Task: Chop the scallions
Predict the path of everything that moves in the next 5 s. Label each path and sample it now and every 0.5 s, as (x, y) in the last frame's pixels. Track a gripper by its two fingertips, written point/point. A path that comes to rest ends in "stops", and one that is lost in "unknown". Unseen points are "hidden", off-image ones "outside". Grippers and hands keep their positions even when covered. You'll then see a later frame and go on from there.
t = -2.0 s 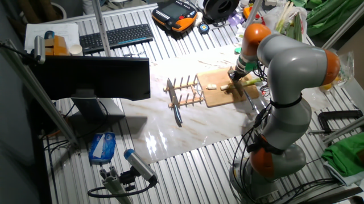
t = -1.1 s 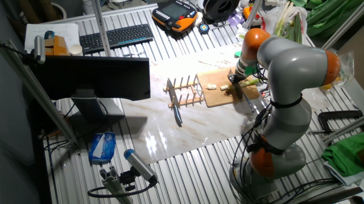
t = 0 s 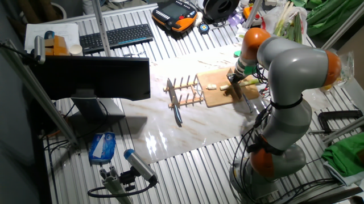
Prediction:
steel cleaver: (238, 90) (234, 90) (228, 92) (229, 90) (237, 87) (243, 88) (245, 88) (244, 86) stops
white scallion piece: (224, 87) (220, 88) (215, 90) stops
white scallion piece: (230, 86) (226, 87) (221, 89) stops
robot gripper: (232, 83)/(235, 82) (228, 82)/(231, 81) (223, 84)/(226, 83) (223, 82)/(226, 81) (231, 79)/(234, 78) (237, 80)/(240, 79) (239, 80)/(242, 79) (238, 79)/(240, 78) (237, 79)/(240, 78) stops

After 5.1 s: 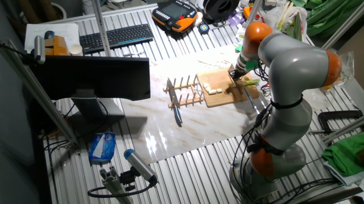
steel cleaver: (241, 86) (240, 86) (240, 87) (241, 87) (240, 87) (240, 86) (237, 87) (235, 88) (234, 89) (234, 89) (237, 89)
green scallion stalk: (245, 83) (244, 83) (244, 83) (244, 83) (244, 83) (243, 83) (241, 85) (240, 85) stops
robot gripper: (234, 79)/(237, 78) (233, 79)/(236, 78) (233, 79)/(236, 78) (233, 80)/(236, 79) (233, 80)/(236, 79) (233, 79)/(235, 78) (230, 81)/(233, 80) (229, 82)/(231, 81) (227, 82)/(230, 81) (228, 82)/(230, 81) (230, 82)/(233, 81)

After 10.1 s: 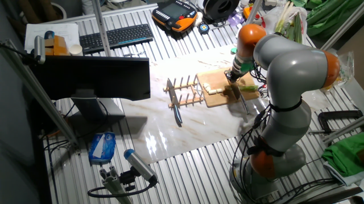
steel cleaver: (235, 90) (236, 90) (236, 91) (236, 91) (234, 91) (233, 91) (230, 90) (228, 89) (233, 88) (240, 90) (242, 91)
robot gripper: (230, 80)/(233, 79) (230, 81)/(233, 80) (230, 83)/(233, 82) (229, 83)/(232, 82) (229, 82)/(231, 80) (227, 82)/(230, 80) (224, 80)/(227, 79) (222, 80)/(225, 78) (228, 79)/(231, 78) (234, 82)/(237, 80) (236, 82)/(239, 81)

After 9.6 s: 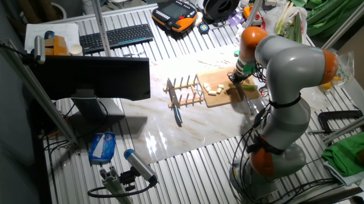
steel cleaver: (239, 91) (236, 91) (233, 90) (230, 90) (229, 91) (231, 91) (233, 90) stops
green scallion stalk: (245, 87) (243, 86) (240, 86) stops
robot gripper: (233, 82)/(236, 81) (230, 82)/(233, 81) (227, 81)/(230, 79) (224, 81)/(227, 79) (224, 81)/(227, 80) (226, 80)/(228, 79) (228, 80)/(231, 79) (228, 79)/(231, 78) (228, 82)/(231, 80) (230, 86)/(233, 84) (231, 90)/(234, 89)

